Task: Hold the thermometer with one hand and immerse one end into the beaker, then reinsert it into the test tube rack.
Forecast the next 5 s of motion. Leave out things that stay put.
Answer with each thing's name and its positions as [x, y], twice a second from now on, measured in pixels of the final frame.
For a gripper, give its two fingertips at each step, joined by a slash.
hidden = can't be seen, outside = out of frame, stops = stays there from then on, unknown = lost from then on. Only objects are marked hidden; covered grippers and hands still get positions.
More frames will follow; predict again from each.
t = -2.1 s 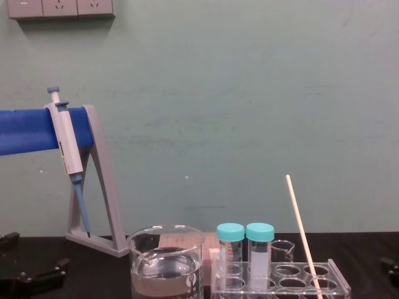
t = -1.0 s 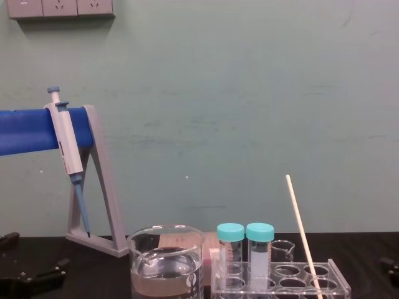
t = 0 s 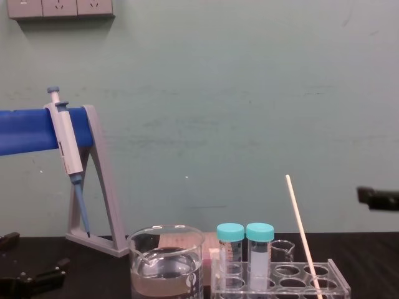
white rod thermometer: [307, 251] [307, 251] [307, 251] [307, 251] [307, 251] [307, 251] [307, 251] [308, 251] [309, 247] [307, 240] [314, 189]
right black gripper: [361, 194]/[398, 196] [302, 178]/[343, 171] [275, 192]/[314, 185] [279, 204]/[317, 196] [277, 209]/[315, 200] [276, 211]/[313, 202] [279, 211]/[310, 203] [290, 211]/[302, 207] [296, 207]/[300, 204] [297, 200]/[301, 197] [307, 152]/[312, 149]

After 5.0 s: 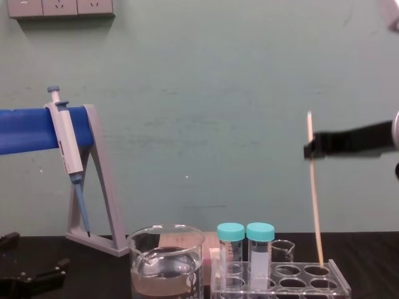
white rod thermometer: [314, 189] [304, 95] [243, 69] [177, 107] [166, 151] [165, 173] [165, 185] [165, 197] [166, 208] [165, 214] [165, 214]
right black gripper: [307, 152]/[312, 149] [301, 60]/[306, 60] [244, 30]/[249, 30] [175, 67]/[180, 65] [161, 117]/[166, 115] [158, 139]/[164, 136] [159, 149]/[164, 146] [159, 160]/[165, 157] [160, 171]/[165, 168] [159, 177]/[165, 174] [159, 177]/[165, 174]

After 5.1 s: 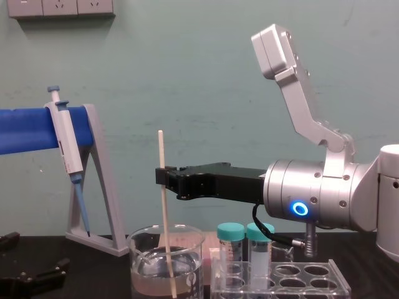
white rod thermometer: [165, 214] [165, 214] [165, 214] [165, 214] [165, 214] [165, 214] [165, 214] [165, 214] [165, 214] [164, 214] [166, 191]
right black gripper: [159, 177]/[165, 174] [159, 177]/[165, 174] [159, 176]/[165, 174] [159, 176]/[165, 174] [159, 176]/[165, 174] [159, 176]/[165, 174] [159, 176]/[165, 174] [159, 176]/[165, 174] [159, 176]/[165, 174] [158, 176]/[164, 173] [161, 154]/[167, 152]

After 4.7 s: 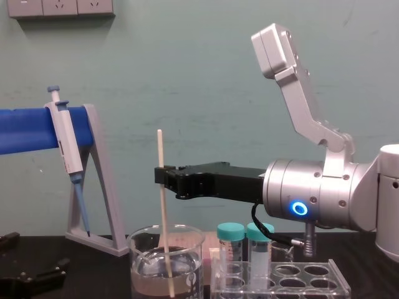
white rod thermometer: [164, 214] [168, 175] [190, 126] [235, 88] [278, 102] [300, 150] [313, 184] [311, 198] [309, 212] [308, 224] [307, 230]
right black gripper: [158, 176]/[163, 173] [163, 139]/[169, 137] [190, 88]/[196, 88] [238, 49]/[243, 50] [280, 63]/[285, 63] [299, 111]/[304, 111] [309, 147]/[315, 146] [307, 163]/[313, 161] [304, 177]/[310, 176] [302, 188]/[308, 186] [302, 194]/[307, 192]

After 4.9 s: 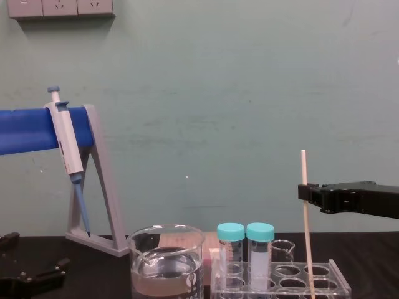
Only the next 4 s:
white rod thermometer: [307, 229] [307, 235] [309, 235] [312, 235] [314, 235] [312, 251] stops
right black gripper: [302, 192]/[307, 191] [302, 199]/[308, 197] [297, 200]/[311, 197] [291, 200]/[315, 196] [284, 201]/[320, 195] [282, 202]/[322, 194] [289, 178]/[333, 171] [323, 200]/[366, 195] [357, 222]/[398, 219]

